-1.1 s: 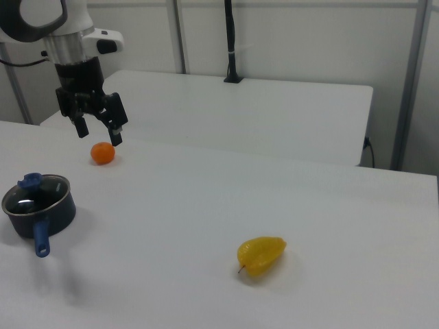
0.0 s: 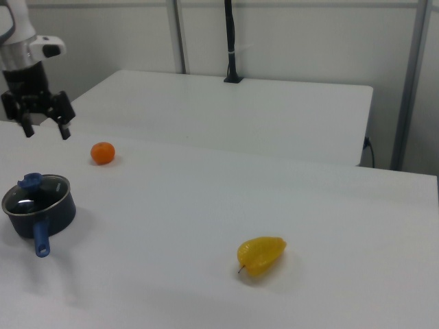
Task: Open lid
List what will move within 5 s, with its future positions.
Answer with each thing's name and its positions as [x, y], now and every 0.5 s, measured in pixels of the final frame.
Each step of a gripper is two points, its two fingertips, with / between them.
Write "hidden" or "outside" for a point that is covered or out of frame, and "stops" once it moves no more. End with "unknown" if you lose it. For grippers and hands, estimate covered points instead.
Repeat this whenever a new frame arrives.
glass lid with blue knob: [36, 194] [36, 194] [36, 194] [36, 194] [36, 194] [36, 188] [38, 175] [78, 180] [122, 187] [139, 204] [156, 222]
black robot gripper: [30, 135]/[66, 138] [19, 153]/[52, 157] [9, 170]/[39, 177] [13, 176]/[37, 181] [18, 182]/[36, 184] [22, 179]/[36, 181] [24, 164]/[39, 167] [64, 168]/[80, 171] [110, 175]/[125, 178] [127, 192]/[142, 196] [145, 210]/[159, 214]

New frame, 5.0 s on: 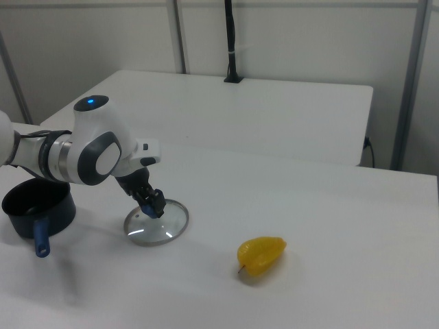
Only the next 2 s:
black robot gripper: [145, 210]/[159, 215] [125, 192]/[145, 197] [104, 174]/[131, 179] [75, 156]/[107, 163] [47, 143]/[82, 152]

